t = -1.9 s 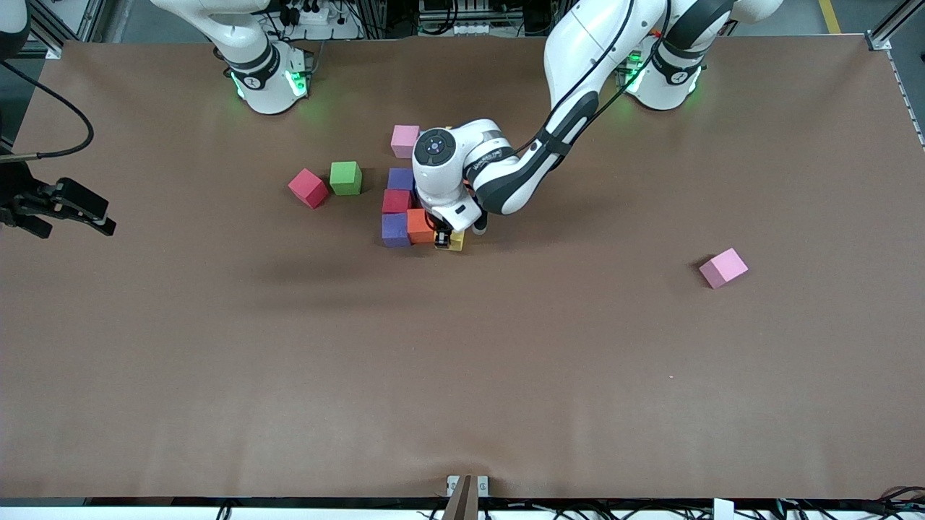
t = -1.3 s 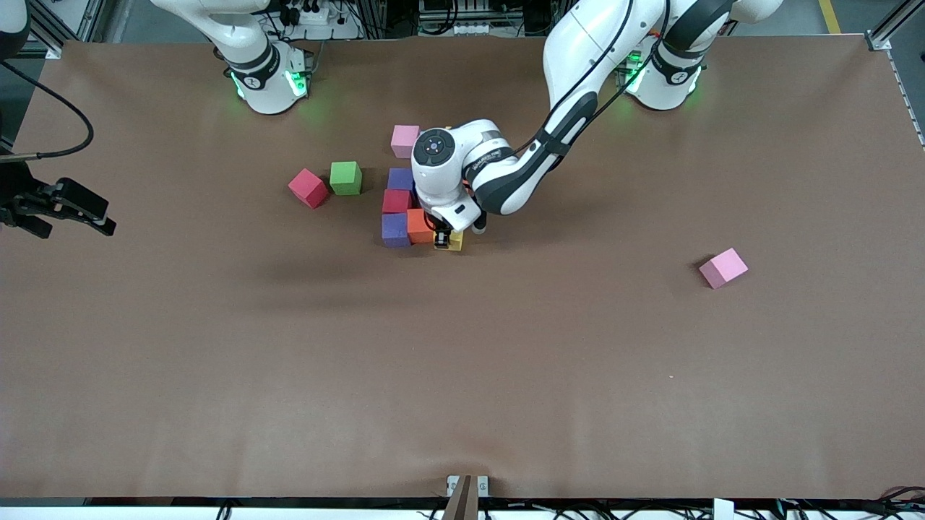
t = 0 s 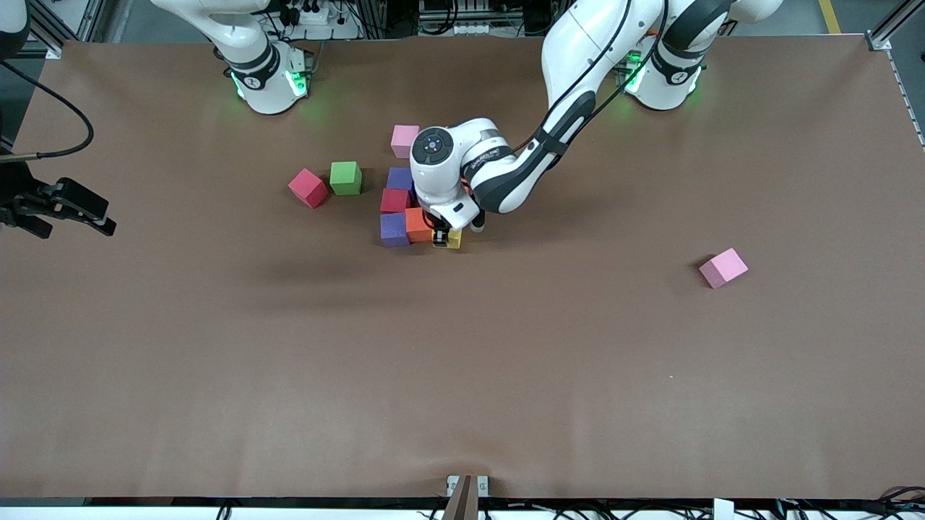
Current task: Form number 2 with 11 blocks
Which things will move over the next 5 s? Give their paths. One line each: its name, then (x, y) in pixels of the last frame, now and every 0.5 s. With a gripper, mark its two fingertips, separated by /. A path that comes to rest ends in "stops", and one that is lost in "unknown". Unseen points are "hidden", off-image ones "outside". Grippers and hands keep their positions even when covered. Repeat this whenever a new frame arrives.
robot's left gripper: (442, 241)/(443, 221) (439, 243)/(442, 210) (442, 243)/(446, 209) (444, 239)/(449, 205) (449, 243)/(457, 208) (495, 283)/(507, 243) (610, 333)/(623, 289) (707, 335)/(730, 291) (730, 293)/(769, 257) (747, 220)/(802, 200) (757, 174)/(819, 167)
robot's right gripper: (53, 233)/(111, 230) (53, 233)/(111, 230) (53, 233)/(111, 230) (53, 233)/(111, 230) (52, 233)/(111, 231) (53, 233)/(112, 231) (60, 233)/(119, 229) (40, 222)/(102, 219) (25, 219)/(89, 215) (23, 225)/(84, 225) (34, 234)/(93, 234)

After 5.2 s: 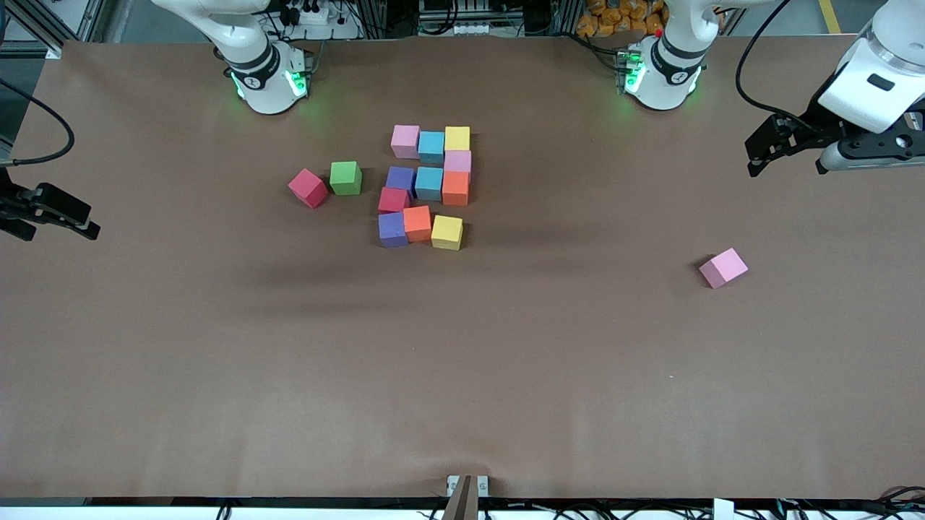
robot's left gripper: (753, 173)/(815, 170) (750, 175)/(812, 173) (750, 177)/(812, 175) (748, 196)/(809, 193) (748, 197)/(810, 195) (754, 197)/(816, 195) (762, 199)/(823, 196) (750, 197)/(812, 195) (743, 195)/(805, 195) (737, 194)/(799, 194) (713, 190)/(774, 189)
robot's right gripper: (36, 235)/(95, 234) (40, 236)/(99, 234) (39, 236)/(98, 235) (39, 237)/(98, 236) (41, 237)/(100, 236) (82, 239)/(141, 233) (136, 233)/(192, 223) (207, 214)/(258, 199) (159, 218)/(212, 208) (72, 238)/(130, 235) (53, 242)/(110, 246)

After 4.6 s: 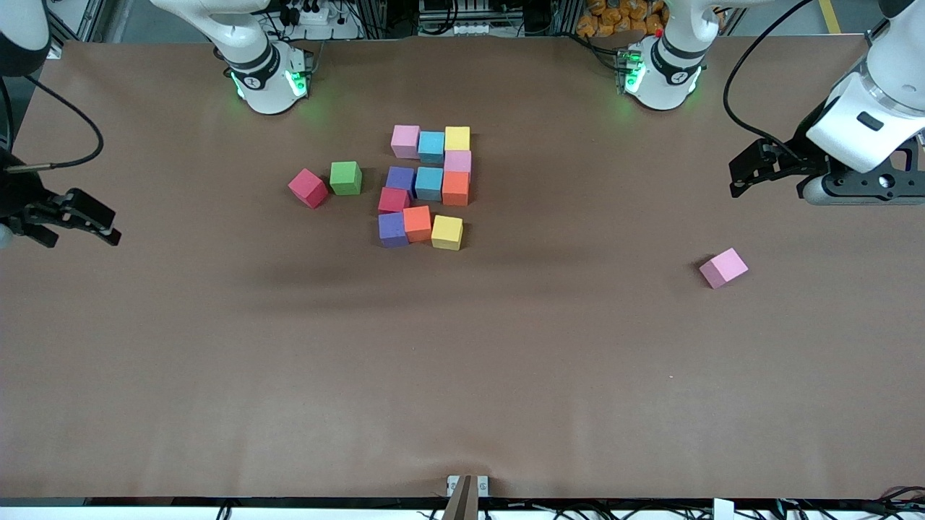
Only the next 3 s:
robot's left gripper: (734, 193)/(796, 193) (708, 189)/(768, 188) (702, 193)/(761, 191) (704, 195)/(763, 193) (706, 195)/(765, 193) (707, 196)/(766, 194) (718, 199)/(777, 195)

